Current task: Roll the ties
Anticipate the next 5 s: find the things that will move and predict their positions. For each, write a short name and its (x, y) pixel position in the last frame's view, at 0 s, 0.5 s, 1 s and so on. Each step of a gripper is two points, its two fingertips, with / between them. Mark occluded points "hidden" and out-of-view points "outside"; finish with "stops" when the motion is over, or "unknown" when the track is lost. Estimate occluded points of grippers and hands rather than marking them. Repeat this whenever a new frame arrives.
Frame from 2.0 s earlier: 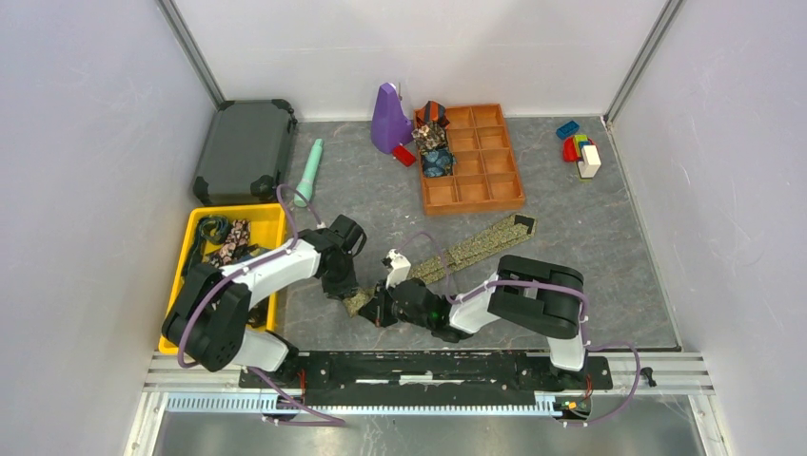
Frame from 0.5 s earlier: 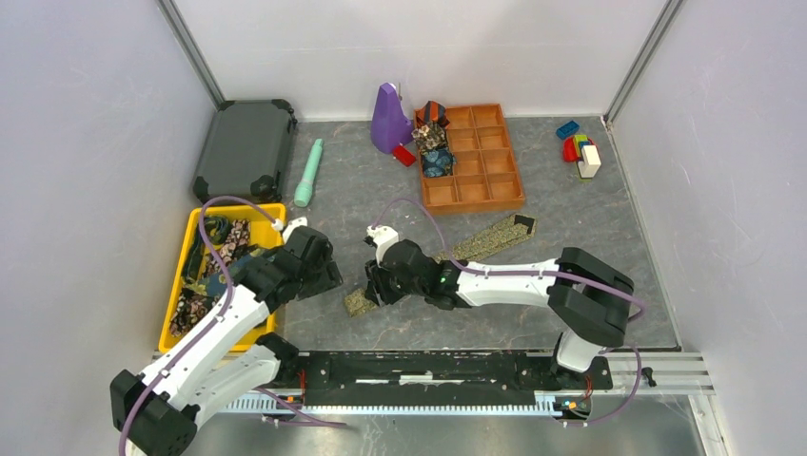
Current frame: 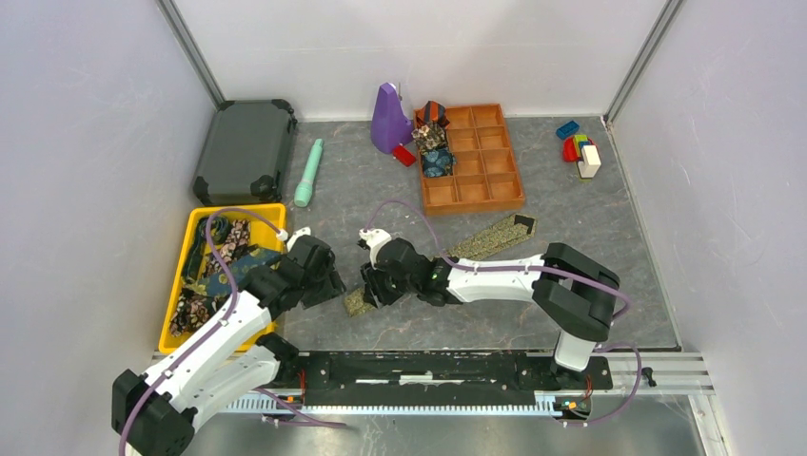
robot's left gripper: (325, 295)/(344, 288) (329, 297)/(346, 291) (330, 297)/(347, 291) (335, 300)/(351, 294) (343, 303)/(358, 297) (347, 305)/(359, 297) (344, 303)/(354, 292) (345, 303)/(352, 295) stops

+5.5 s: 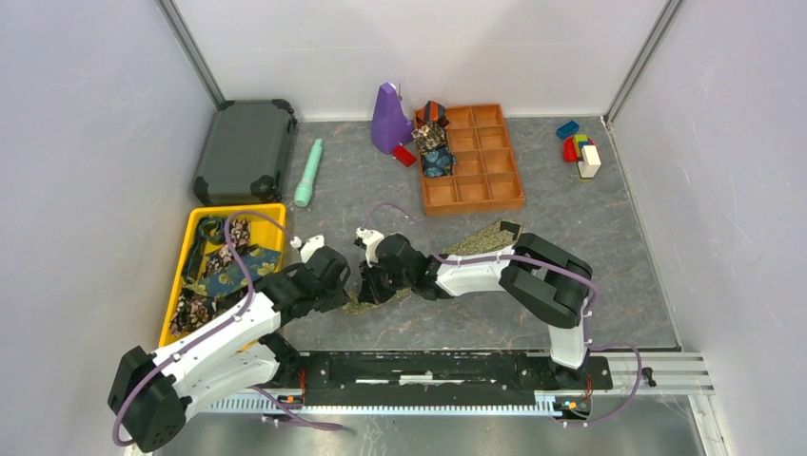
robot's left gripper: (342, 298)/(346, 297) (341, 296)/(345, 295) (348, 296)/(352, 296) (353, 299)/(358, 299) (354, 297)/(359, 296) (353, 293)/(364, 291) (351, 289)/(373, 285) (325, 286)/(350, 278) (310, 296)/(335, 286) stops
robot's right gripper: (359, 299)/(359, 299) (356, 299)/(356, 299) (354, 302)/(354, 302) (364, 304)/(364, 304) (390, 292)/(390, 292) (403, 296)/(403, 296) (403, 295)/(403, 295) (375, 287)/(381, 283) (346, 295)/(350, 292) (349, 296)/(353, 293) (353, 291)/(357, 288)

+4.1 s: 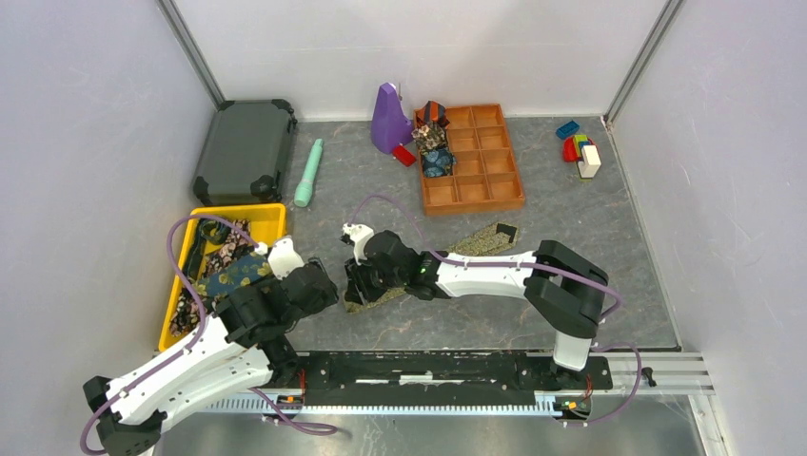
robot's left gripper: (309, 297)/(334, 287) (309, 297)/(334, 287) (310, 299)/(334, 289) (318, 299)/(341, 290) (332, 301)/(354, 293) (341, 302)/(362, 294) (346, 301)/(365, 293) (352, 300)/(367, 294) (357, 298)/(369, 292) stops
robot's right gripper: (346, 297)/(351, 293) (350, 294)/(354, 291) (354, 293)/(358, 290) (361, 292)/(363, 290) (366, 291)/(366, 291) (369, 290)/(369, 290) (370, 290)/(370, 290) (371, 290)/(371, 290) (371, 290)/(371, 290) (371, 289)/(371, 289) (370, 286)/(377, 281)

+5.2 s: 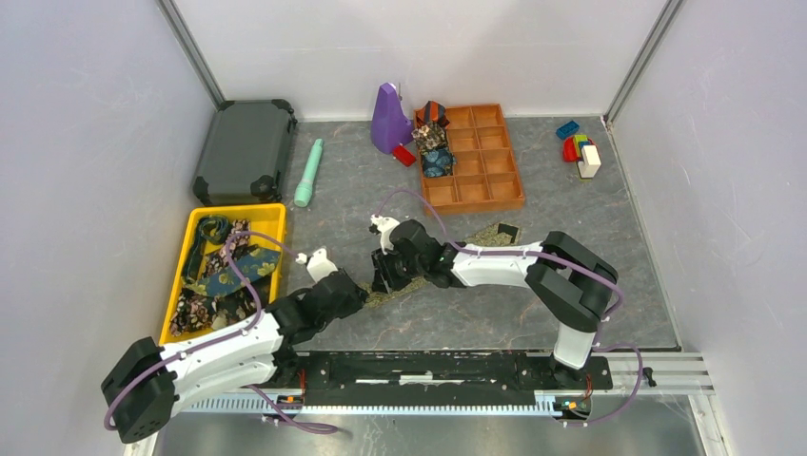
olive patterned tie: (436, 267) (430, 271) (425, 273) (421, 275) stops
robot's left gripper: (360, 295)/(366, 293) (351, 299)/(357, 296) (344, 301)/(351, 299) (341, 301)/(348, 300) (343, 300)/(350, 299) (346, 296)/(353, 296) (347, 297)/(354, 298) (355, 297)/(360, 298) (356, 296)/(366, 299) (360, 290)/(376, 293) (347, 287)/(371, 289)
robot's right gripper: (374, 287)/(378, 284) (366, 298)/(368, 296) (360, 297)/(363, 295) (354, 303)/(356, 301) (376, 295)/(379, 293) (403, 281)/(406, 279) (428, 273)/(431, 272) (439, 271)/(442, 270) (441, 273)/(443, 272) (440, 273)/(443, 272) (423, 269)/(427, 267)

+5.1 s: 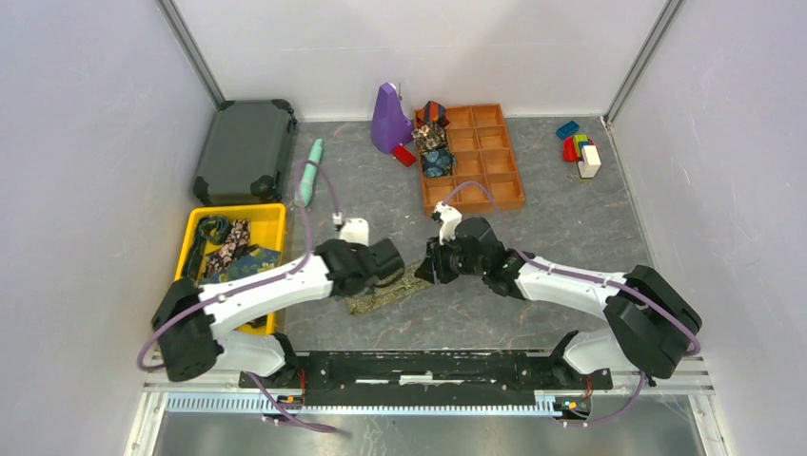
robot's left gripper: (337, 284)/(359, 283) (332, 277)/(346, 274) (342, 280)/(356, 277) (346, 282)/(360, 279) (348, 287)/(362, 284) (340, 282)/(357, 279) (315, 270)/(348, 261) (320, 298)/(349, 288) (329, 308)/(356, 299) (337, 305)/(361, 296) (340, 304)/(361, 292)
robot's right gripper: (415, 274)/(419, 272) (385, 313)/(385, 313) (365, 314)/(365, 314) (362, 309)/(362, 309) (364, 313)/(364, 313) (366, 312)/(368, 311) (370, 300)/(378, 293) (367, 286)/(376, 280) (367, 290)/(373, 285) stops

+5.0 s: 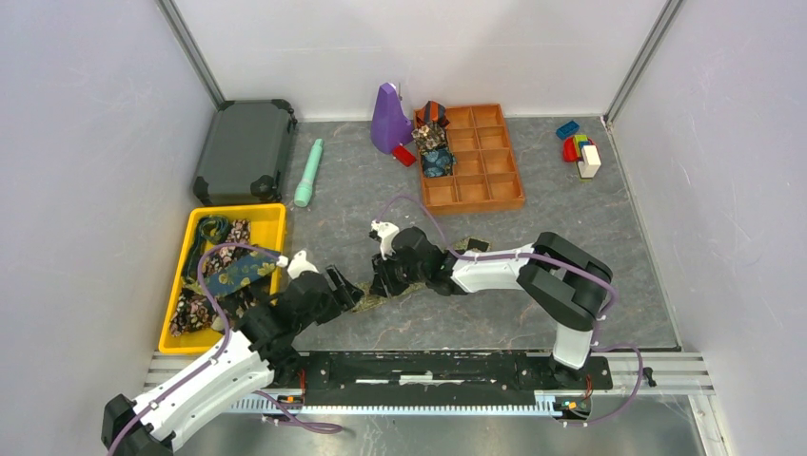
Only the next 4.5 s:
olive patterned tie: (420, 273) (420, 273) (419, 275) (419, 275) (419, 275) (419, 281) (419, 292) stops
robot's left gripper: (340, 304)/(361, 292) (344, 302)/(362, 291) (346, 300)/(360, 292) (350, 296)/(360, 288) (353, 295)/(359, 290) (359, 295)/(365, 291) (361, 295)/(368, 292) (357, 293)/(366, 291) stops
robot's right gripper: (371, 291)/(373, 289) (371, 291)/(373, 289) (370, 291)/(372, 289) (370, 290)/(372, 289) (372, 291)/(377, 287) (395, 283)/(400, 280) (406, 291)/(412, 289) (397, 285)/(402, 283) (378, 295)/(379, 295) (383, 292)/(384, 291)

